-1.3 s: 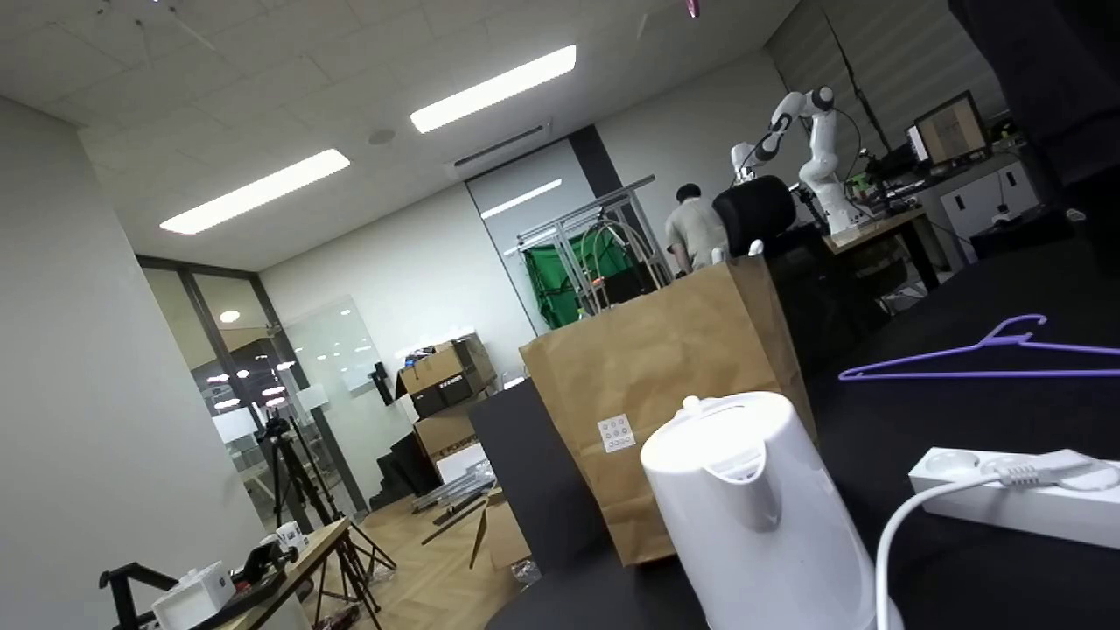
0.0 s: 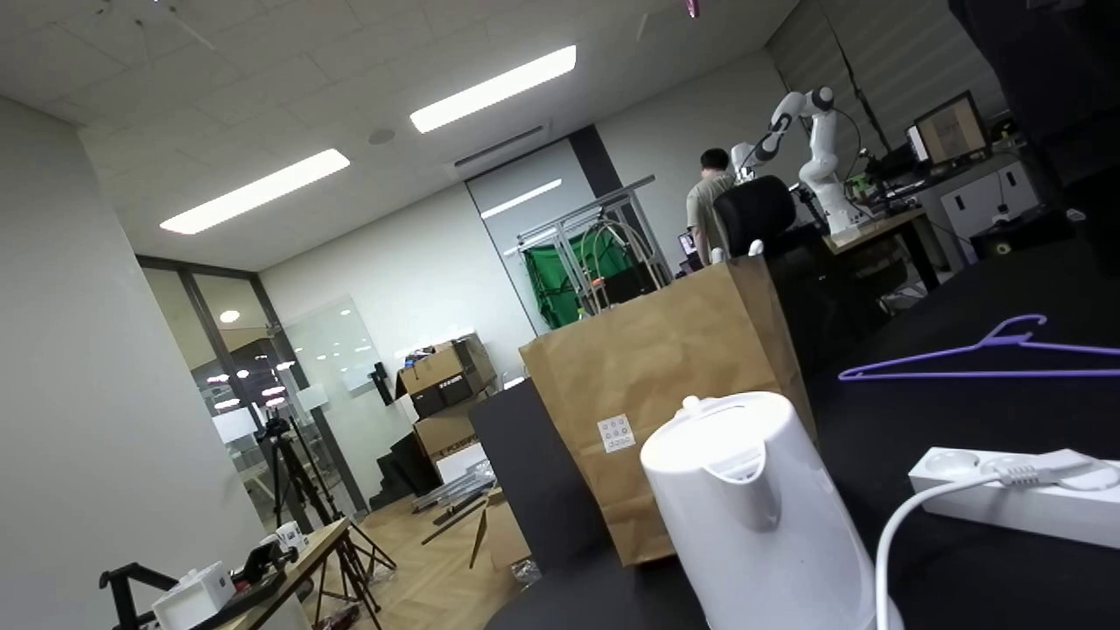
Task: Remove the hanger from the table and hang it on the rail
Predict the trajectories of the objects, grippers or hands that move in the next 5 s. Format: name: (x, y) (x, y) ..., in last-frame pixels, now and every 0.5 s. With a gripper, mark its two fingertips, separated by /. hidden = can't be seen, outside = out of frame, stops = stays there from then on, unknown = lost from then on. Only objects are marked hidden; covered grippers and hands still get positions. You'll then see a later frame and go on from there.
black robot gripper: outside outside outside (900, 141)/(912, 139) (856, 193)/(866, 191) (845, 200)/(856, 198) (844, 201)/(855, 200) (843, 218)/(854, 216) (851, 252)/(864, 249) (875, 292)/(891, 293) (897, 312)/(915, 316)

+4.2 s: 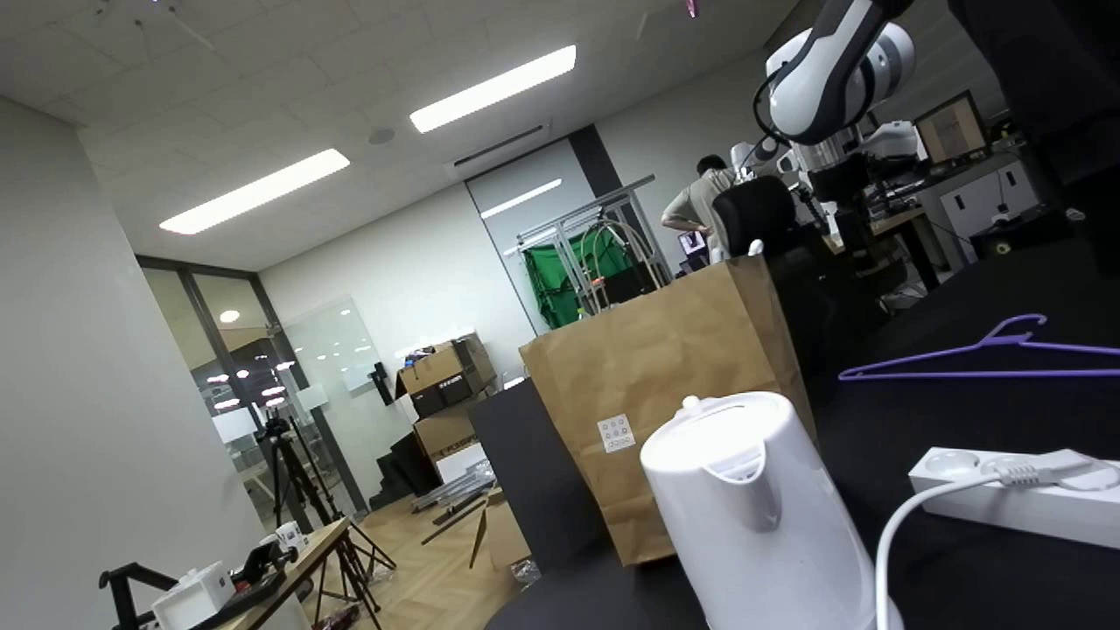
purple hanger: (994, 353) (994, 353) (994, 353) (994, 353) (994, 353) (994, 353) (994, 353) (993, 352) (990, 343) (985, 327) (969, 314)
black robot gripper: (857, 270)/(871, 266) (887, 307)/(904, 310) (903, 314)/(922, 319) (919, 318)/(939, 325) (927, 327)/(948, 335) (923, 346)/(943, 360) (921, 352)/(940, 365) (928, 355)/(940, 362) (927, 348)/(936, 351) (918, 333)/(928, 333) (896, 321)/(906, 320)

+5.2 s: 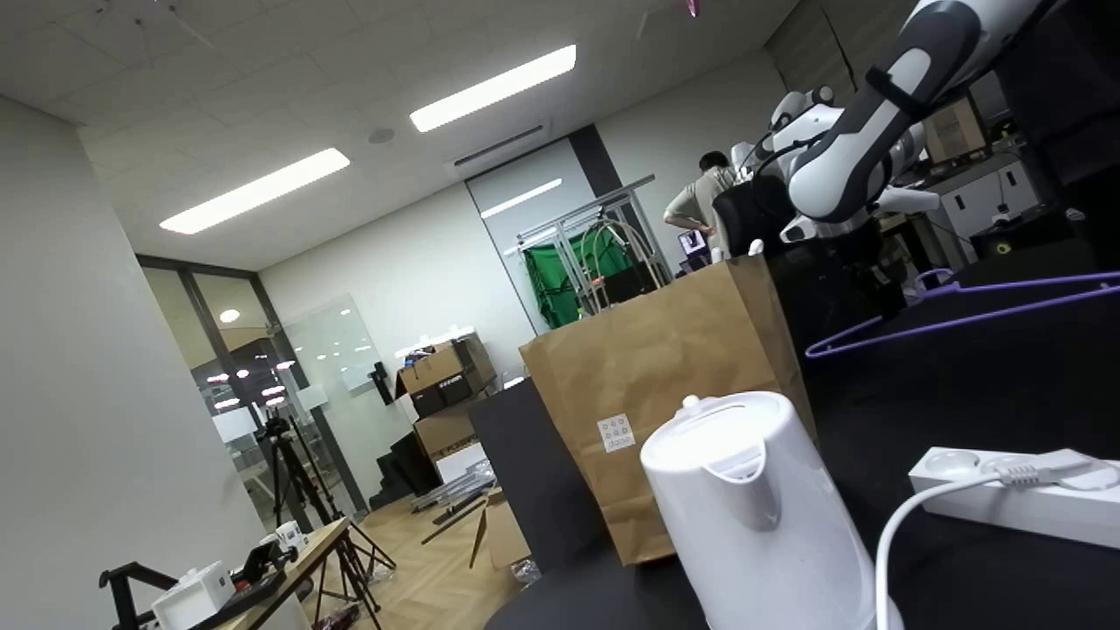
purple hanger: (961, 310) (955, 311) (955, 311) (893, 304) (875, 282) (887, 257) (921, 233) (952, 212) (955, 213) (940, 199) (940, 149)
black robot gripper: (884, 317)/(894, 315) (879, 322)/(889, 320) (879, 322)/(889, 320) (835, 307)/(845, 307) (820, 280)/(831, 280) (833, 255)/(845, 254) (871, 234)/(882, 233) (907, 215)/(917, 214) (909, 218)/(920, 216) (904, 203)/(915, 201) (916, 146)/(927, 144)

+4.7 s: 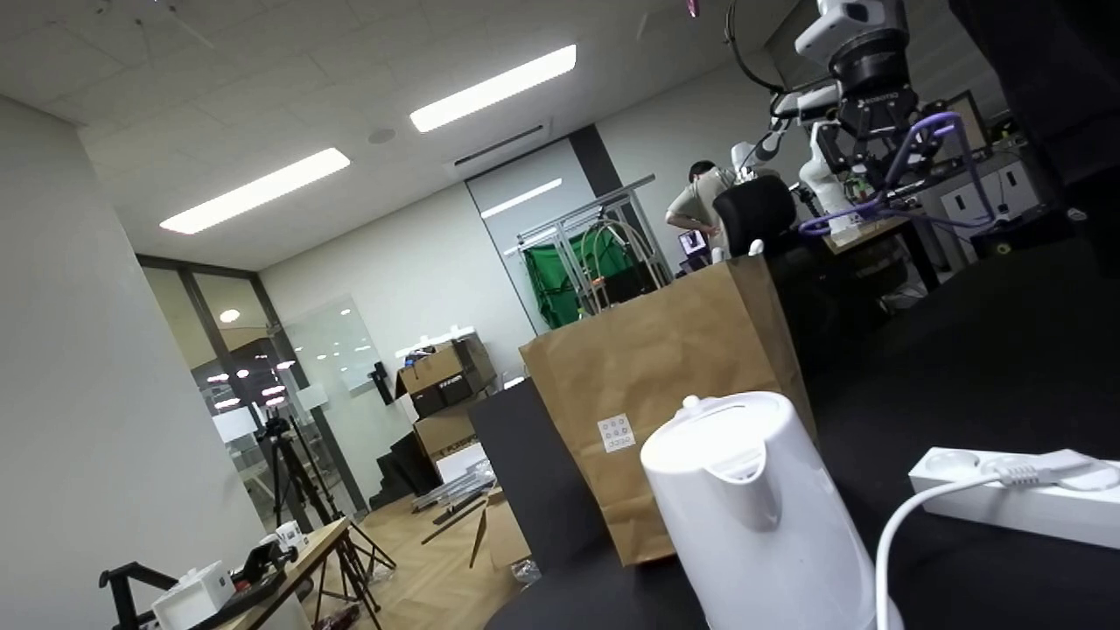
purple hanger: (910, 184) (955, 132) (1010, 88) (1039, 92) (1052, 91) (1021, 76) (936, 50) (839, 24) (775, 6) (747, 2) hidden
black robot gripper: (877, 189)/(887, 187) (935, 125)/(946, 123) (1013, 70)/(1025, 65) (1058, 62)/(1070, 57) (1078, 52)/(1091, 47) (1067, 42)/(1080, 37) outside outside outside outside outside

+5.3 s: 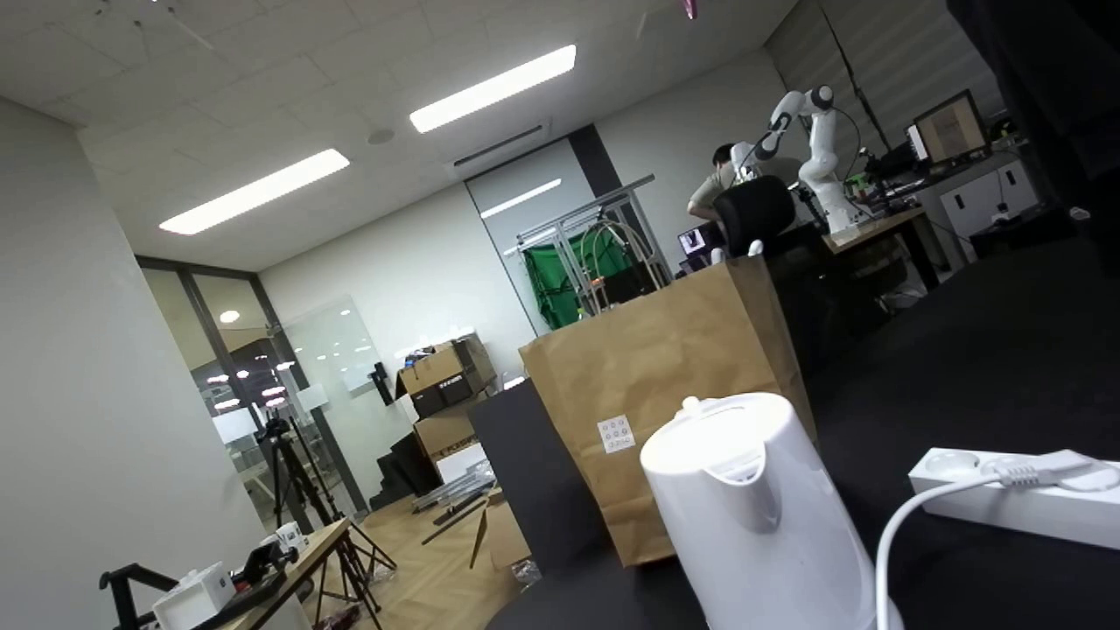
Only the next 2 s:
pink hanger: (689, 9) (691, 9) (689, 9) (662, 15) (639, 21)

